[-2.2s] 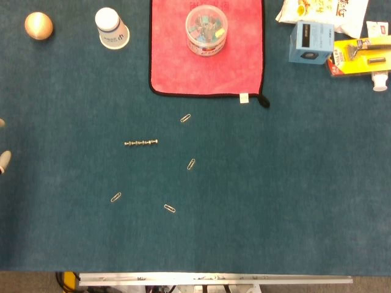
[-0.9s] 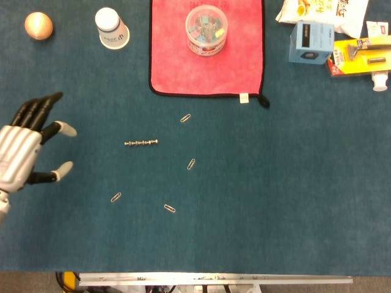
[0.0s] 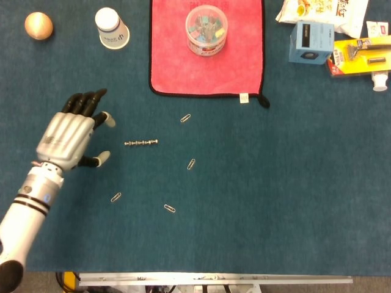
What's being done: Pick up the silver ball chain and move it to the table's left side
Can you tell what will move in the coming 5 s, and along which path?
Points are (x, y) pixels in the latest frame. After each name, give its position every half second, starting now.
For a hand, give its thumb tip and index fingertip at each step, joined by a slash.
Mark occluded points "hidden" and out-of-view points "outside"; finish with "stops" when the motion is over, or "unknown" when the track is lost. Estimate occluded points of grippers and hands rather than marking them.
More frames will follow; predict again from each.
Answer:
five-fingered robot hand: (108, 153)/(114, 125) (125, 148)/(133, 96) (126, 150)/(134, 98) (134, 150)/(142, 100) (138, 148)/(148, 99) (136, 147)/(145, 100) (134, 147)/(144, 100) (133, 146)/(142, 104) (133, 147)/(136, 126) (130, 145)/(131, 132) (128, 143)/(128, 135)

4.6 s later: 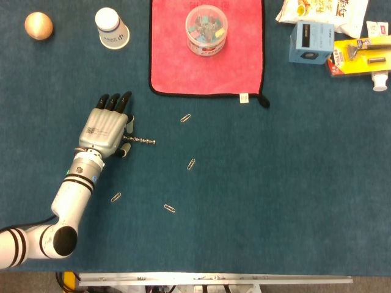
silver ball chain: (139, 140) (139, 140) (139, 140) (139, 141) (139, 140) (136, 139) (126, 143) (113, 153) (104, 172) (104, 186) (105, 193)
five-fingered robot hand: (129, 144)/(129, 132) (128, 143)/(127, 136) (131, 144)/(130, 136) (133, 145)/(132, 136) (133, 144)/(130, 138) (130, 143)/(127, 139) (121, 146)/(117, 141) (106, 157)/(103, 152) (96, 175)/(94, 170) (96, 189)/(95, 184) (97, 196)/(96, 190)

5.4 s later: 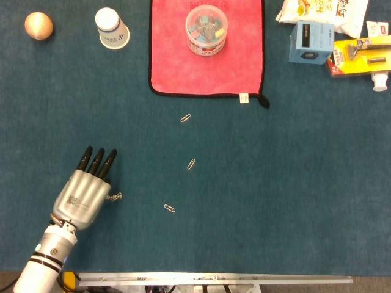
silver ball chain: (106, 197) (112, 201) (125, 207) (131, 208) (135, 209) (142, 210) (147, 209) (149, 208) (145, 207) (139, 204) (128, 198)
metal paper clip: (117, 197) (123, 200) (137, 205) (142, 207) (146, 208) (153, 210) (158, 210) (160, 209) (156, 207) (150, 203) (139, 197)
metal paper clip: (170, 208) (170, 208) (170, 208) (170, 208) (170, 208) (170, 208) (170, 208) (170, 208) (166, 206) (158, 203) (145, 197)
five-fingered robot hand: (98, 200)/(97, 194) (103, 204)/(103, 198) (117, 209)/(117, 204) (123, 210)/(123, 204) (126, 211)/(127, 205) (133, 212)/(135, 207) (139, 211)/(141, 205) (141, 210)/(143, 204) (137, 209)/(138, 203) (130, 206)/(131, 200) (120, 201)/(120, 196)

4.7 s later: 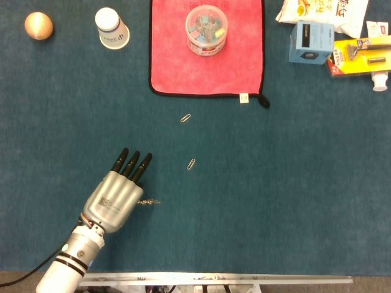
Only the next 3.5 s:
silver ball chain: (137, 202) (123, 195) (93, 180) (74, 165) (60, 158) (60, 159) (86, 163) (86, 163)
metal paper clip: (148, 201) (134, 193) (104, 177) (84, 161) (68, 157) (62, 159) (74, 164) (74, 164)
metal paper clip: (155, 201) (137, 194) (108, 177) (89, 161) (72, 157) (65, 159) (70, 160) (70, 160)
five-fingered robot hand: (128, 204)/(129, 199) (114, 199)/(114, 193) (86, 184)/(84, 179) (65, 170)/(64, 165) (54, 163)/(54, 154) (53, 164)/(57, 140) (30, 154)/(31, 129) (2, 157)/(0, 145)

